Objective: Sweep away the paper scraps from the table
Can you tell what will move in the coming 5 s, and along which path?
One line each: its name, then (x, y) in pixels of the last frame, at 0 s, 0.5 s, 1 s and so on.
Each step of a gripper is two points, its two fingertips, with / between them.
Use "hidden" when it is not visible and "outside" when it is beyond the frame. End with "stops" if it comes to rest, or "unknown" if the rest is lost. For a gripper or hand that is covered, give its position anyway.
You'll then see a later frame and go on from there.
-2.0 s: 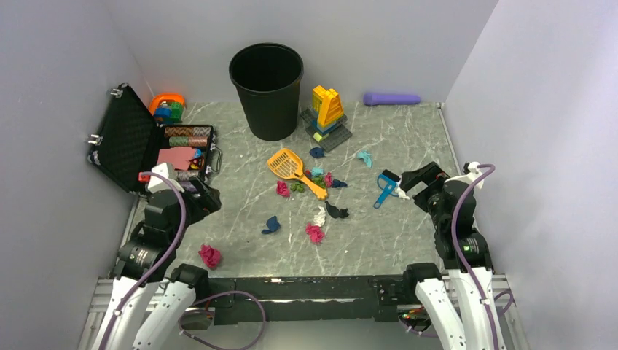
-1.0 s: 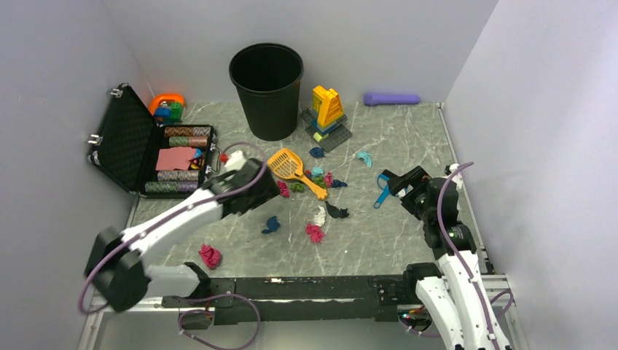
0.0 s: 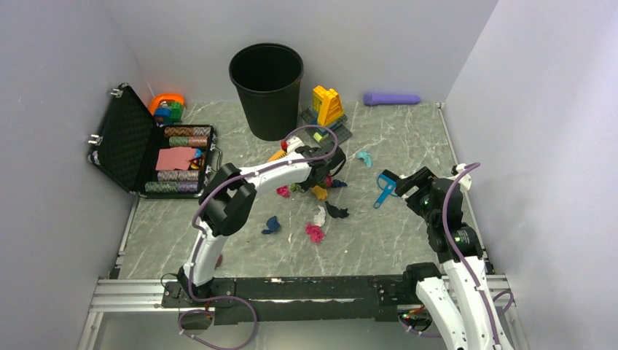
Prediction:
orange slotted scoop: (295, 171) (295, 170) (301, 161) (256, 165) (231, 182) (241, 195) (253, 200) (252, 199) (248, 203) (249, 207) (247, 210)
blue hand brush: (387, 187) (387, 187) (387, 187) hidden hidden (387, 187) (387, 187) (384, 188) (369, 192) (339, 199) (307, 215)
small white paper scrap: (402, 193) (402, 193) (402, 193) hidden hidden hidden hidden hidden hidden (378, 205) hidden
robot's left gripper: (303, 185)/(316, 174) (306, 184)/(309, 182) (303, 177)/(306, 176) (255, 181)/(259, 181) (224, 198)/(228, 197) (237, 213)/(240, 212) (248, 215)/(252, 215) (246, 214)/(249, 213) (239, 217)/(257, 215) (250, 203)/(273, 199) (270, 190)/(289, 185)
robot's right gripper: (399, 181)/(416, 197) (400, 181)/(417, 196) (399, 181)/(416, 196) (353, 190)/(374, 196) (319, 193)/(343, 194) (350, 182)/(372, 189) (381, 190)/(397, 200) (385, 192)/(388, 194) (368, 197)/(369, 198) (342, 200)/(344, 200) (316, 222)/(317, 221)

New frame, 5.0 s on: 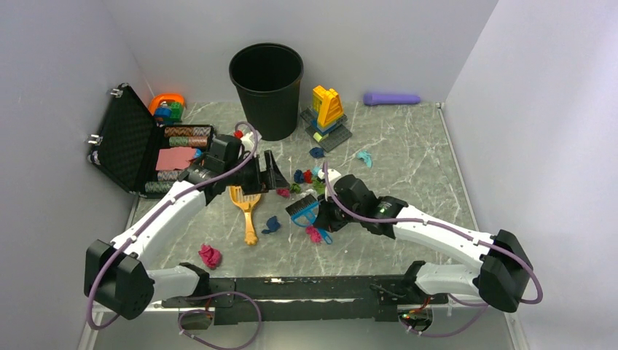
blue hand brush: (307, 216) (312, 202) (313, 199) (316, 207) (293, 211) (295, 208) (295, 207) (295, 206) (295, 206) (293, 196) (289, 180)
robot's left gripper: (269, 190)/(289, 185) (274, 197)/(291, 192) (270, 195)/(288, 190) (268, 197)/(286, 192) (273, 198)/(289, 193) (270, 199)/(287, 194) (275, 197)/(289, 192) (289, 205)/(297, 203) (295, 206)/(298, 206) (293, 196)/(293, 196) (283, 178)/(283, 178)
robot's right gripper: (316, 222)/(318, 222) (317, 208)/(318, 208) (315, 206)/(315, 207) (320, 211)/(321, 212) (304, 216)/(306, 216) (308, 214)/(309, 213) (307, 216)/(308, 215) (306, 215)/(307, 214) (307, 216)/(308, 215) (304, 208)/(326, 195) (311, 183)/(322, 182)

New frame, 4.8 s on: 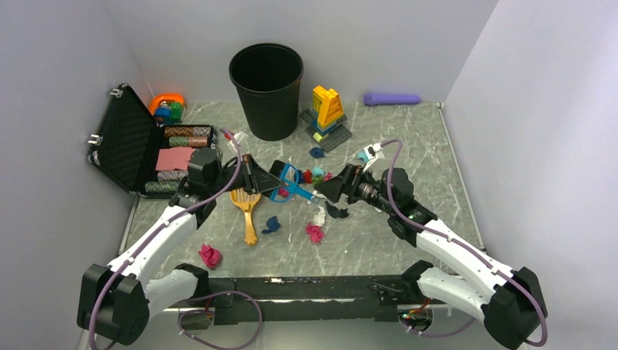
blue hand brush: (289, 183) (289, 175) (289, 172) (290, 172) (289, 173) (289, 173) (289, 176) (266, 189) (298, 182) (324, 183) (328, 184)
robot's left gripper: (284, 182)/(284, 182) (284, 172)/(284, 172) (286, 170)/(286, 170) (287, 172)/(287, 172) (286, 172)/(286, 172) (286, 173)/(286, 173) (283, 176)/(286, 176) (221, 169)/(247, 161) (224, 213)/(251, 207) (240, 219)/(263, 216) (243, 223)/(255, 221)
robot's right gripper: (315, 185)/(331, 183) (308, 179)/(312, 178) (305, 182)/(307, 181) (303, 183)/(305, 182) (305, 180)/(306, 180) (306, 178)/(307, 178) (306, 180)/(306, 179) (289, 181)/(290, 181) (300, 185)/(301, 185) (337, 186)/(338, 186) (339, 185)/(340, 185)

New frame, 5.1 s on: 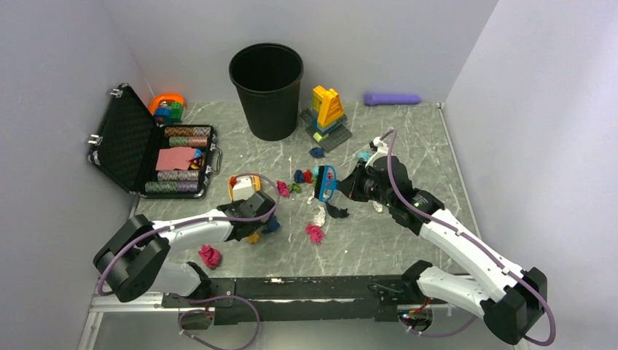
orange slotted scoop: (247, 205) (238, 183) (203, 171) (179, 165) (187, 171) (211, 180) (230, 188) (258, 207) (246, 201) (245, 204) (254, 209)
blue hand brush: (328, 184) (307, 198) (251, 229) (218, 248) (241, 236) (270, 220) (290, 225) (314, 201) (299, 185) (300, 182) (314, 175)
large pink paper scrap: (210, 256) (210, 256) (214, 256) (222, 253) (244, 237) (273, 212) (290, 202) (304, 183) (307, 192) (310, 194) (319, 193)
pink paper scrap: (283, 189) (283, 189) (283, 189) (283, 189) (283, 189) (283, 189) (283, 189) (283, 189) (283, 189) (299, 187) (314, 179)
blue paper scrap: (271, 225) (271, 225) (271, 225) (271, 225) (278, 223) (295, 216) (305, 212) (315, 207) stops
small green paper scrap: (295, 188) (295, 188) (295, 188) (295, 188) (295, 188) hidden hidden (296, 187) hidden (316, 181) (327, 179)
red paper scrap: (308, 176) (308, 176) (308, 176) (308, 176) (308, 176) hidden hidden (308, 176) hidden hidden (329, 171)
small dark blue paper scrap: (298, 176) (298, 176) (298, 176) (298, 176) (298, 176) hidden hidden (298, 173) (298, 173) hidden (318, 165)
small light blue paper scrap: (318, 172) (318, 172) (318, 172) (318, 172) (318, 172) hidden hidden (318, 172) hidden hidden (341, 171)
robot's left gripper: (248, 219)/(251, 218) (239, 201)/(241, 200) (197, 186)/(200, 184) (183, 189)/(187, 187) (191, 196)/(195, 195) (216, 198)/(219, 197) (228, 205)/(231, 204) (252, 221)/(255, 221) (239, 217)/(242, 217) (234, 218)/(237, 218) (245, 223)/(248, 223)
robot's right gripper: (339, 185)/(340, 185) (318, 197)/(319, 197) (257, 230)/(257, 229) (222, 242)/(223, 242) (277, 209)/(279, 209) (303, 192)/(304, 192) (296, 221)/(297, 220) (322, 192)/(323, 191) (308, 178)/(310, 178) (291, 183)/(292, 183) (327, 171)/(328, 171)

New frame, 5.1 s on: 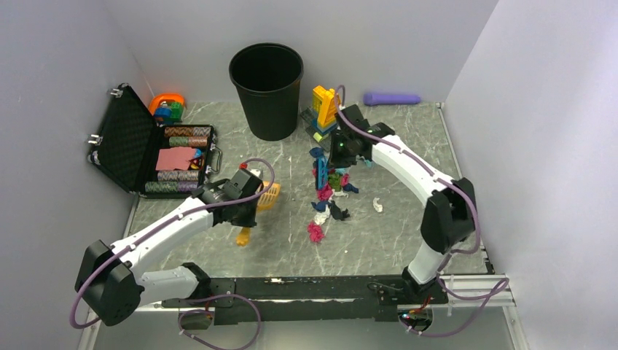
orange slotted scoop: (259, 210) (261, 209) (268, 213) (261, 209) (233, 198) (230, 197) (254, 207) (288, 221) (294, 245) (298, 245) (297, 236)
blue hand brush: (322, 171) (318, 147) (325, 159) (318, 169) (305, 236) (329, 217) (349, 195) (367, 180) (387, 196) (370, 202) (330, 210)
bright pink paper scrap: (315, 233) (315, 233) (315, 233) (315, 233) (315, 233) (336, 216) (335, 216) (323, 223) (324, 223) (324, 225) (314, 227)
round dark blue paper scrap: (317, 152) (319, 161) (329, 160) (331, 159) (332, 159) (332, 159) (332, 159) (332, 159) (332, 159) (332, 159) hidden
white paper scrap: (322, 217) (322, 217) (322, 217) (322, 217) hidden hidden hidden (337, 207) (337, 207) (339, 206) hidden
robot's left gripper: (249, 223)/(252, 223) (252, 222)/(255, 222) (258, 225)/(261, 226) (255, 222)/(258, 223) (228, 215)/(232, 214) (226, 213)/(229, 212) (239, 215)/(243, 215) (273, 233)/(276, 235) (275, 258)/(277, 260) (280, 254)/(282, 256) (279, 244)/(282, 246)
robot's right gripper: (329, 166)/(330, 166) (325, 146)/(326, 147) (335, 158)/(335, 159) (331, 160)/(332, 160) (309, 228)/(310, 227) (322, 212)/(323, 212) (333, 181)/(334, 180) (365, 174)/(366, 173) (388, 190)/(389, 189) (368, 197)/(369, 196) (330, 205)/(331, 205)

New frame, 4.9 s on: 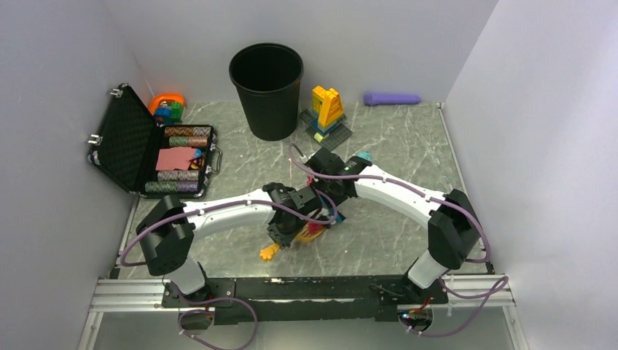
orange slotted scoop: (297, 236) (295, 235) (295, 231) (295, 230) (296, 229) (297, 228) (298, 226) (298, 223) (299, 211) (297, 172) (287, 124)
blue hand brush: (331, 210) (322, 214) (335, 190) (347, 189) (341, 197) (335, 192) (330, 189) (331, 193) (361, 174) stops
bright pink paper scrap: (315, 226) (307, 230) (308, 225) (307, 223) (308, 223) hidden hidden (306, 219) (305, 207) hidden hidden
white paper scrap: hidden hidden (324, 217) (328, 216) (326, 214) (321, 208) (317, 205) (316, 207) (318, 197) hidden hidden
robot's left gripper: (280, 244)/(282, 246) (278, 243)/(280, 245) (280, 239)/(282, 241) (280, 239)/(282, 241) (282, 238)/(284, 240) (283, 238)/(285, 240) (280, 238)/(283, 240) (282, 237)/(284, 239) (282, 227)/(285, 229) (285, 181)/(288, 182) (284, 132)/(287, 132)
robot's right gripper: (330, 205)/(331, 204) (322, 207)/(323, 207) (341, 183)/(343, 182) (361, 189)/(362, 188) (333, 196)/(334, 196) (319, 192)/(320, 192) (324, 190)/(325, 190) (338, 190)/(339, 190) (367, 174)/(368, 174) (372, 176)/(373, 176) (370, 178)/(371, 178)

